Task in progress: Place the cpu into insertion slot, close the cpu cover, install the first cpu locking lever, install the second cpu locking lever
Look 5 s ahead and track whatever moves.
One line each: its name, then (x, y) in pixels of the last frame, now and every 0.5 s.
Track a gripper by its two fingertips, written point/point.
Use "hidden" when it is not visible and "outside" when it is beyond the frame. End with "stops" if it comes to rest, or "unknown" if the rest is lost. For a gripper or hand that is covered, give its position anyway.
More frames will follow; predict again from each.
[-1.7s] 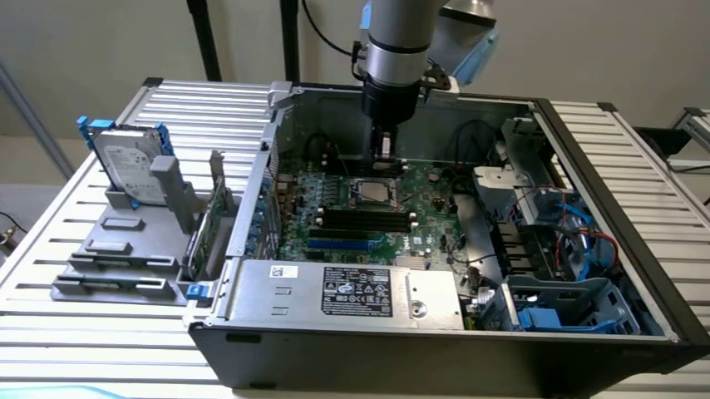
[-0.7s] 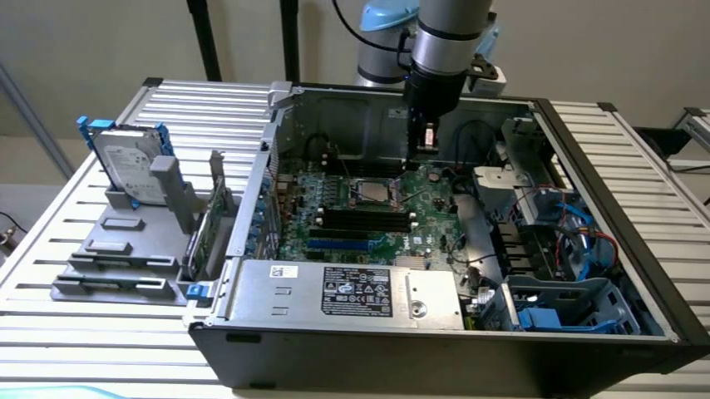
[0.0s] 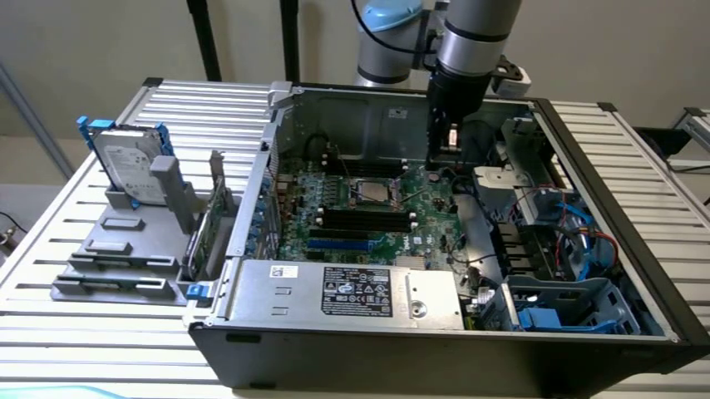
first metal CPU locking lever: (412, 196) (412, 196) (412, 196) (412, 196) (412, 196) (410, 194) (407, 191) (399, 187) (392, 185) (388, 187) (384, 189)
gripper: (430, 171)/(430, 170) (441, 172)/(441, 171) (441, 178)/(441, 177) (440, 183)/(440, 183) (436, 184)/(436, 183) (428, 183)/(428, 182) (419, 182)/(419, 181) (408, 181)/(408, 180) (398, 180)/(398, 179) (388, 179)/(388, 179) (375, 179)/(375, 178)

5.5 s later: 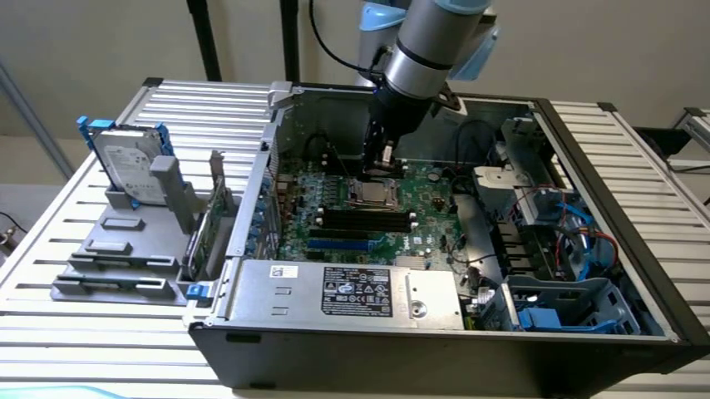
gripper: (363, 181)/(363, 181) (360, 185)/(360, 185) (355, 189)/(355, 188) (353, 190)/(353, 190) (352, 192)/(352, 192) (352, 194)/(352, 194) (352, 195)/(352, 195) (352, 193)/(352, 193) (347, 191)/(347, 190) (337, 191)/(337, 191) (332, 191)/(332, 191)

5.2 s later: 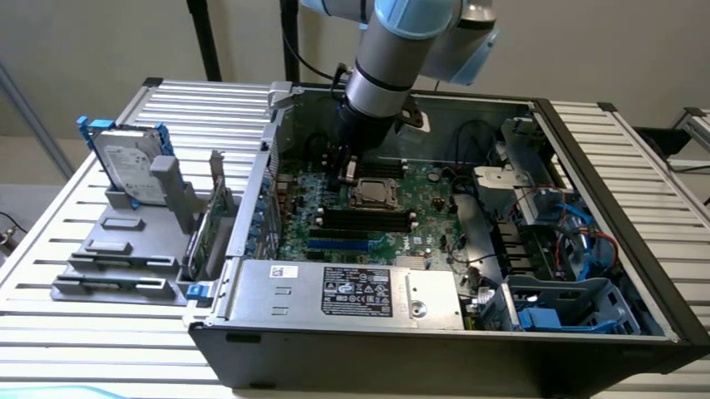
gripper: (332, 191)/(332, 191) (332, 191)/(332, 191) (332, 191)/(332, 191) (332, 191)/(332, 191) (330, 189)/(330, 189) (329, 185)/(329, 185) (329, 181)/(330, 180) (330, 179)/(330, 178) stops

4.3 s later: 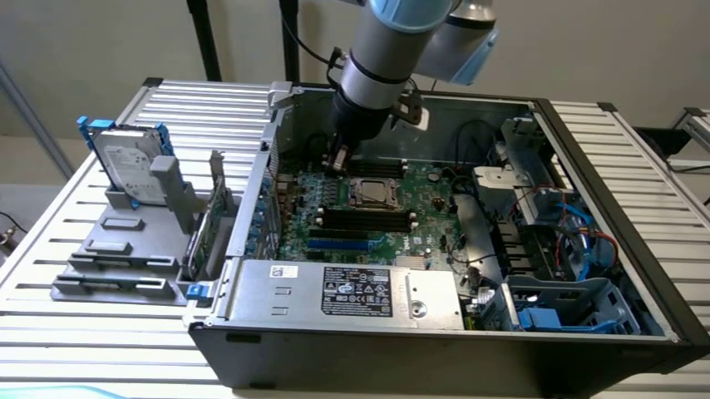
gripper: (331, 176)/(331, 176) (332, 175)/(332, 174) (333, 174)/(333, 173) (331, 170)/(332, 170) (328, 166)/(328, 166) (325, 165)/(325, 165) (321, 164)/(321, 164) (322, 163)/(322, 163) (323, 160)/(323, 160) stops

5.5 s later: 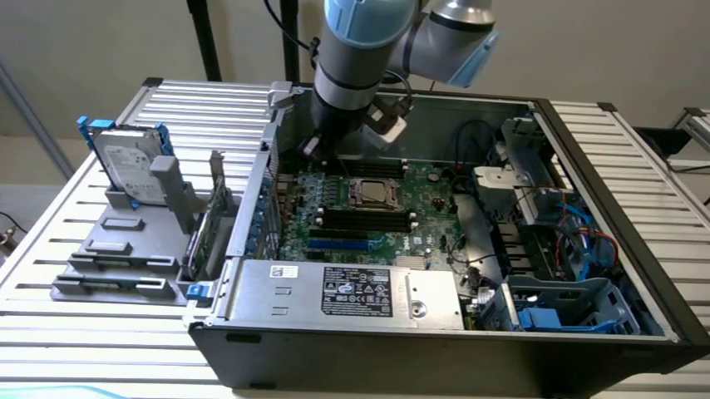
second metal CPU locking lever: (342, 162) (342, 162) (342, 162) (343, 162) (345, 161) (348, 160) (357, 163) (365, 167) stops
gripper: (326, 157)/(326, 156) (325, 153)/(325, 153) (327, 151)/(327, 151) (330, 151)/(330, 151) (332, 151)/(333, 151) (337, 151)/(337, 151) (344, 151)/(344, 151) (355, 151)/(356, 151) (360, 154)/(360, 153) stops

